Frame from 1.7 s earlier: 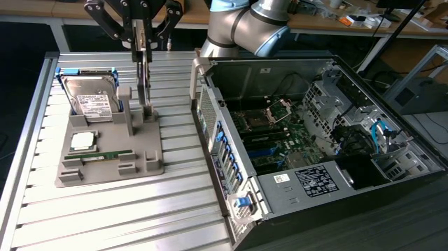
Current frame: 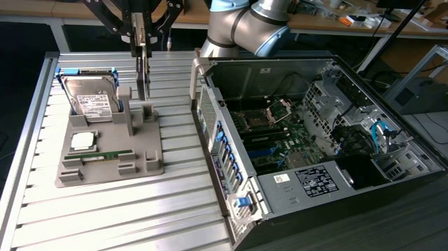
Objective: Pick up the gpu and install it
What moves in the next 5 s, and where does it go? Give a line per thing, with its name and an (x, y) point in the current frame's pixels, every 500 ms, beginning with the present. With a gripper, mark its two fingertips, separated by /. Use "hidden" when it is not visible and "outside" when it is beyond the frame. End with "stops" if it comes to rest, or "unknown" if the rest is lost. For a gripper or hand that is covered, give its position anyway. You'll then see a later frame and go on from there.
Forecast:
graphics card: (142, 65) (142, 63) (142, 62) (142, 61) (142, 60) (143, 59) (146, 59) (148, 59) (150, 59) (152, 59) (154, 59)
gripper: (147, 53)/(137, 53) (147, 51)/(137, 51) (147, 50)/(136, 50) (147, 48)/(136, 47) (147, 47)/(136, 47) (149, 48)/(138, 48) (151, 49)/(140, 48) (154, 49)/(143, 49) (156, 49)/(145, 49) (157, 49)/(147, 49) (159, 49)/(149, 49)

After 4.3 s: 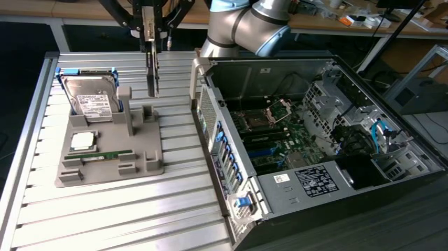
graphics card: (151, 59) (153, 59) (156, 59) (158, 59) (160, 59) (163, 59) (165, 59) (167, 59) (169, 59) (172, 59) (174, 59)
gripper: (157, 49)/(146, 49) (159, 49)/(148, 49) (160, 49)/(150, 49) (163, 49)/(152, 49) (165, 49)/(154, 49) (166, 49)/(156, 49) (168, 49)/(158, 49) (171, 49)/(161, 49) (174, 49)/(163, 49) (176, 49)/(166, 49) (177, 49)/(167, 49)

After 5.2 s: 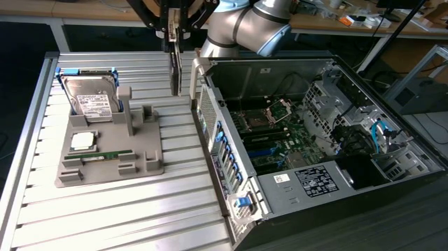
graphics card: (175, 59) (177, 59) (179, 59) (182, 59) (184, 59) (186, 59) (188, 59) (191, 59) (193, 59) (195, 59) (197, 59)
gripper: (178, 49)/(168, 49) (180, 49)/(170, 49) (182, 49)/(172, 49) (185, 49)/(175, 49) (187, 49)/(177, 49) (189, 49)/(179, 49) (191, 49)/(181, 49) (193, 49)/(183, 49) (195, 49)/(185, 49) (197, 49)/(187, 49) (200, 49)/(190, 49)

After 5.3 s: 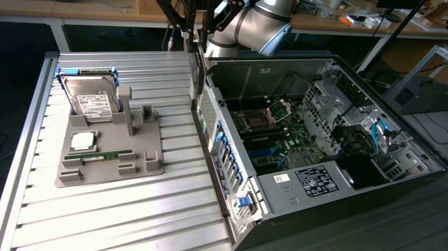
graphics card: (199, 59) (205, 60) (211, 60) (217, 61) (221, 61) (223, 62) (226, 63) (228, 63) (229, 63) (231, 63) (233, 63)
gripper: (201, 49)/(192, 49) (209, 50)/(199, 49) (218, 50)/(209, 50) (220, 51)/(211, 50) (223, 51)/(214, 51) (225, 51)/(216, 51) (227, 52)/(218, 51) (228, 52)/(219, 52) (230, 52)/(222, 52) (232, 52)/(223, 52) (234, 53)/(225, 53)

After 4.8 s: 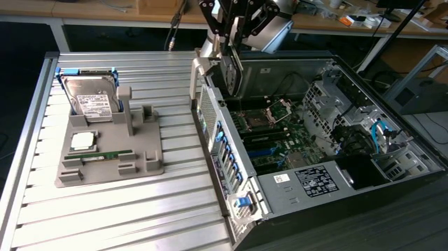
graphics card: (232, 63) (234, 63) (237, 64) (239, 64) (240, 64) (243, 65) (244, 65) (245, 65) (247, 65) stops
gripper: (233, 53)/(224, 52) (235, 53)/(226, 53) (237, 53)/(228, 53) (238, 54)/(230, 53) (242, 54)/(233, 54) (243, 54)/(235, 54) (245, 55)/(236, 55) (246, 55)/(237, 55) (247, 56)/(239, 56) stops

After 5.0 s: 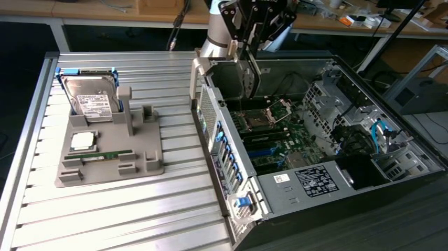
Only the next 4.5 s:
graphics card: (249, 66) (250, 66) (251, 67) (252, 67) (253, 68) (254, 68) (255, 69) (256, 69) stops
gripper: (249, 57)/(241, 57) (250, 57)/(242, 57) (251, 58)/(243, 58) (253, 58)/(244, 58) (254, 59)/(246, 59) (255, 59)/(247, 59) (256, 60)/(248, 59) (257, 60)/(249, 60) stops

